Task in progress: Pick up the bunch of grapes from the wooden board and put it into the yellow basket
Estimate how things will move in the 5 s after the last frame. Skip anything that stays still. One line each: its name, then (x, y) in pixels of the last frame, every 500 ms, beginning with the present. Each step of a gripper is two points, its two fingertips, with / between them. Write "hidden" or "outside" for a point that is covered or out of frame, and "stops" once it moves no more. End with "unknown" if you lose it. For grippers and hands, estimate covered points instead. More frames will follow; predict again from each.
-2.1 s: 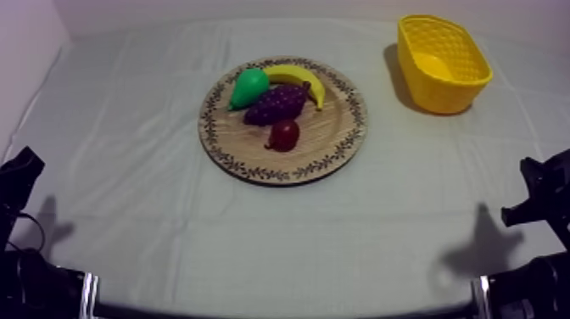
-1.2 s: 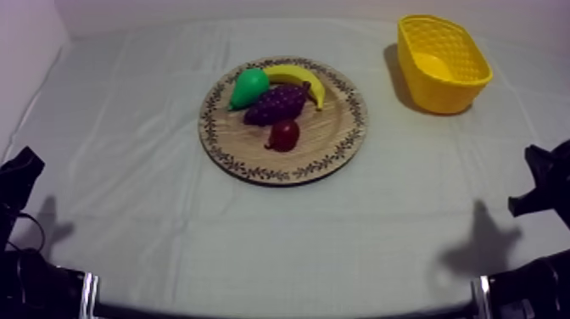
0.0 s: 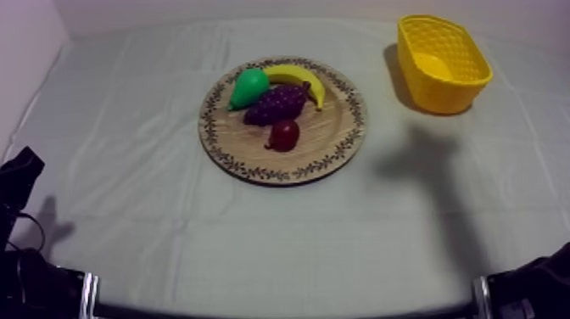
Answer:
robot's right gripper: outside outside outside outside outside outside (299, 31)/outside (282, 61)/outside (277, 87)/(288, 28) (275, 109)/(284, 56) (278, 115)/(285, 69)

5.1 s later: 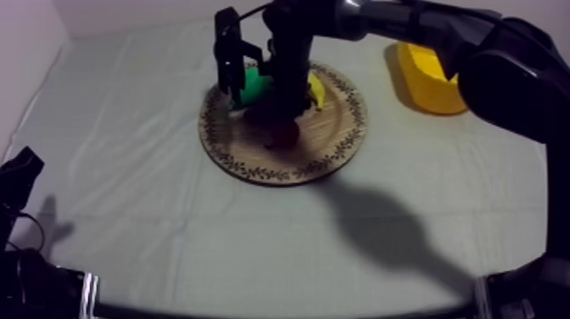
purple grape bunch: (277, 104) (277, 104) (276, 104) (275, 95) (275, 85) (323, 60) (383, 32) (418, 19) (446, 11) (449, 20) (443, 35)
dark red cherry: (283, 135) (286, 140) (284, 137) (284, 136) (284, 135) (281, 130) (276, 124) (278, 124) (282, 124) (280, 123) (276, 123)
robot's right gripper: (277, 117)/(285, 71) (273, 129)/(280, 84) (273, 126)/(280, 86) (275, 124)/(280, 90) (275, 111)/(283, 76) (307, 82)/(322, 45) (371, 55)/(397, 26) (426, 36)/(458, 19) (440, 6)/(476, 2) (423, 23)/(456, 20) (423, 47)/(454, 44)

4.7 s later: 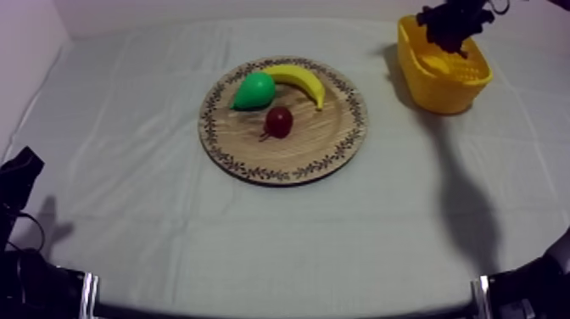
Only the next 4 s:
purple grape bunch: (443, 29) (444, 40) (427, 57) (432, 59) (436, 61) stops
robot's right gripper: (421, 38)/(453, 34) (422, 48)/(455, 45) (420, 49)/(463, 44) (440, 46)/(476, 42) (473, 66)/(483, 65) (501, 109)/(501, 109) (524, 145)/(525, 145) (518, 163)/(518, 163) (516, 168)/(516, 167)

